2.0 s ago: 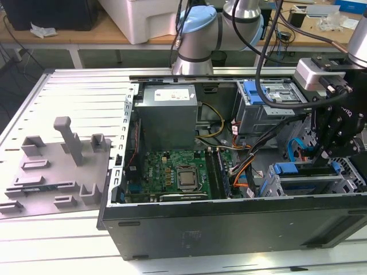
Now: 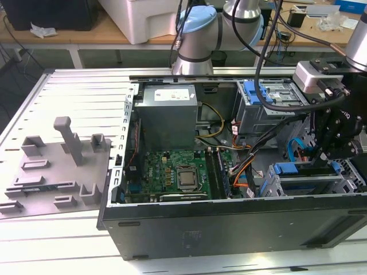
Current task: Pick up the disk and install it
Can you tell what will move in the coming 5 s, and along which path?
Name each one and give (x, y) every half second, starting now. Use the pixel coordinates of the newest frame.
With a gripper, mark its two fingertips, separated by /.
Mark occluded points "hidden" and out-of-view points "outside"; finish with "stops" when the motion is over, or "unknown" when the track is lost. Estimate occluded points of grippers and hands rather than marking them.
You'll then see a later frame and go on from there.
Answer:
gripper: (315, 160)/(316, 163) (315, 160)/(316, 163) (315, 160)/(316, 163) (315, 160)/(316, 163) (313, 157)/(318, 166) (313, 157)/(318, 166) (314, 156)/(320, 164) (317, 152)/(323, 160) (321, 146)/(327, 155) stops

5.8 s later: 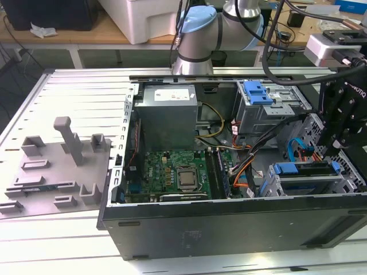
gripper: (322, 144)/(328, 152) (320, 141)/(326, 150) (318, 142)/(324, 151) (312, 144)/(318, 152) (310, 145)/(316, 154) (309, 146)/(315, 155) (308, 146)/(314, 155) (308, 146)/(313, 154) (308, 146)/(313, 154) (308, 147)/(313, 155) (309, 151)/(311, 153)

